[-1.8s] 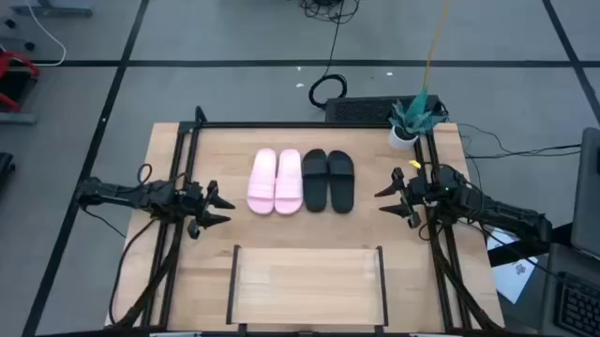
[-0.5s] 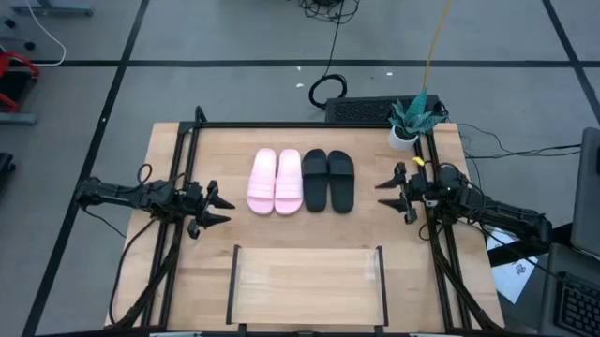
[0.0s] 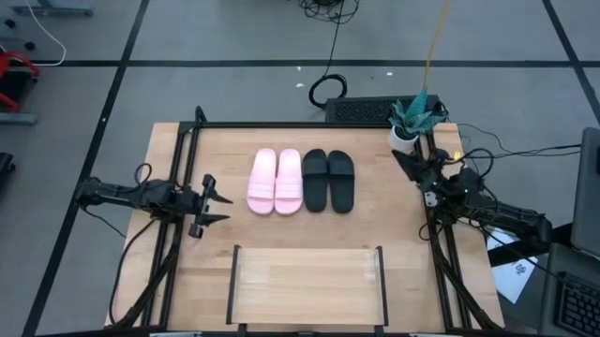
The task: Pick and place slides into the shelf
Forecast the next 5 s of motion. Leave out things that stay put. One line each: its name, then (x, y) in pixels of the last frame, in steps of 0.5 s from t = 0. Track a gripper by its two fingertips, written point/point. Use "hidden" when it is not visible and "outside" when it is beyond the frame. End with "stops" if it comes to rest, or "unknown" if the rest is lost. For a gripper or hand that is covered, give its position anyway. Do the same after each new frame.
robot's left gripper: (233, 204)/(230, 217) (229, 193)/(225, 206) (207, 181)/(198, 192) (210, 174)/(202, 184) (219, 169)/(214, 177) (223, 164)/(221, 172) (234, 168)/(234, 175) (237, 170)/(238, 177) stops
robot's right gripper: (390, 159)/(388, 155) (399, 153)/(393, 150) (335, 177)/(335, 173) (320, 174)/(320, 171) (333, 163)/(336, 155) (352, 163)/(355, 151) (350, 187)/(351, 175) (342, 184)/(342, 173) (339, 180)/(340, 169) (341, 180)/(343, 170) (343, 176)/(345, 165)

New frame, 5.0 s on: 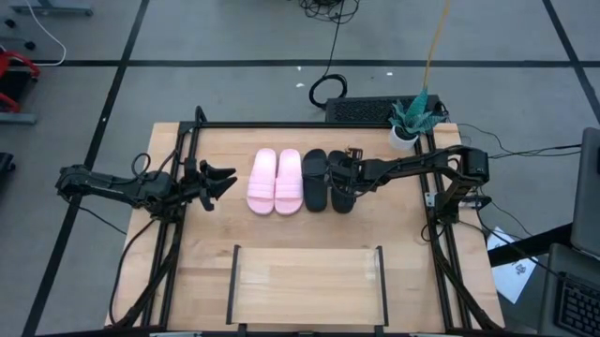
black slide sandal: (341, 181) (340, 174) (339, 168) (343, 191) (350, 232) (333, 233) (341, 233) (346, 252) (350, 267) (350, 265) (346, 261)
robot's right gripper: (343, 176)/(345, 165) (343, 169)/(343, 168) (349, 158)/(349, 158) (345, 146)/(345, 146) (357, 210)/(357, 210) (335, 204)/(335, 204) (344, 208)/(344, 208) (351, 239)/(351, 239) (357, 243)/(357, 243) (359, 244)/(359, 244) (350, 233)/(350, 233)

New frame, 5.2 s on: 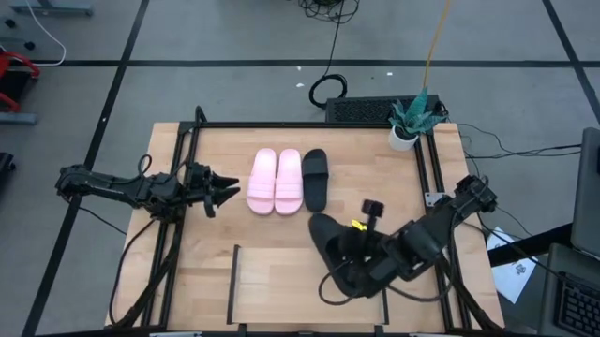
black slide sandal: (338, 255) (307, 222) (280, 210) (287, 181) (293, 153) (288, 151) (283, 149) (278, 147) (276, 147) stops
robot's left gripper: (240, 181)/(242, 189) (233, 175)/(228, 183) (237, 176)/(234, 187) (248, 168)/(248, 182) (265, 156)/(269, 171) (275, 141)/(282, 156) (269, 139)/(278, 154) (262, 135)/(271, 150) (262, 130)/(271, 145) stops
robot's right gripper: (339, 228)/(339, 228) (307, 196)/(307, 196) (284, 189)/(284, 189) (294, 162)/(294, 162) (303, 136)/(303, 136) (298, 132)/(298, 132) (291, 134)/(291, 134) (288, 130)/(288, 130) stops

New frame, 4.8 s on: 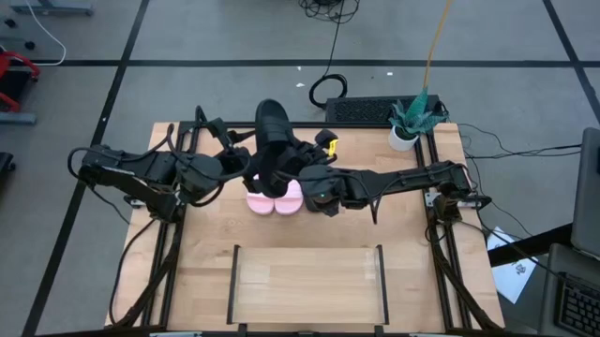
black slide sandal: (273, 148) (271, 146) (270, 145) (269, 144) (276, 145) (253, 186) (258, 191) (259, 185) (262, 194) (262, 188) (263, 186)
robot's left gripper: (261, 128)/(270, 143) (258, 127)/(267, 142) (257, 124)/(265, 138) (261, 124)/(268, 139) (238, 109)/(247, 123) (224, 121)/(230, 137) (205, 131)/(208, 142) (226, 145)/(230, 147) (229, 145)/(235, 146) (244, 159)/(250, 160) (243, 158)/(247, 160)
robot's right gripper: (288, 131)/(288, 131) (284, 131)/(284, 131) (283, 129)/(283, 129) (284, 128)/(284, 128) (286, 133)/(286, 133) (258, 165)/(258, 165) (261, 172)/(261, 172) (262, 170)/(262, 170) (264, 177)/(264, 177) (266, 170)/(266, 170) (266, 167)/(266, 167)

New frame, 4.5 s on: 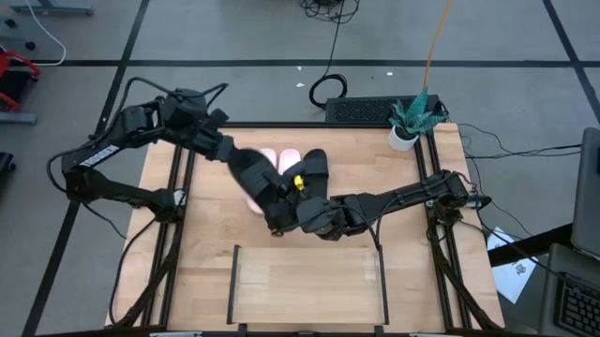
black slide sandal: (262, 188) (263, 186) (264, 184) (265, 182) (270, 178) (287, 190) (324, 215) (341, 236) (350, 250) (356, 262) (358, 271)
robot's left gripper: (244, 159)/(250, 160) (243, 158)/(247, 160) (246, 158)/(247, 158) (246, 151)/(247, 151) (248, 145)/(249, 146) (275, 160)/(275, 160) (317, 184)/(317, 184) (333, 202)/(333, 203) (343, 217)/(342, 218) (348, 229)/(349, 229) (351, 240)/(352, 241)
robot's right gripper: (266, 170)/(266, 170) (266, 167)/(266, 167) (267, 168)/(267, 168) (267, 180)/(267, 175) (307, 162)/(310, 154) (383, 72)/(395, 63) (388, 59)/(401, 50) (383, 49)/(396, 41) (392, 34)/(406, 26) (393, 27)/(407, 20) (394, 24)/(407, 18)

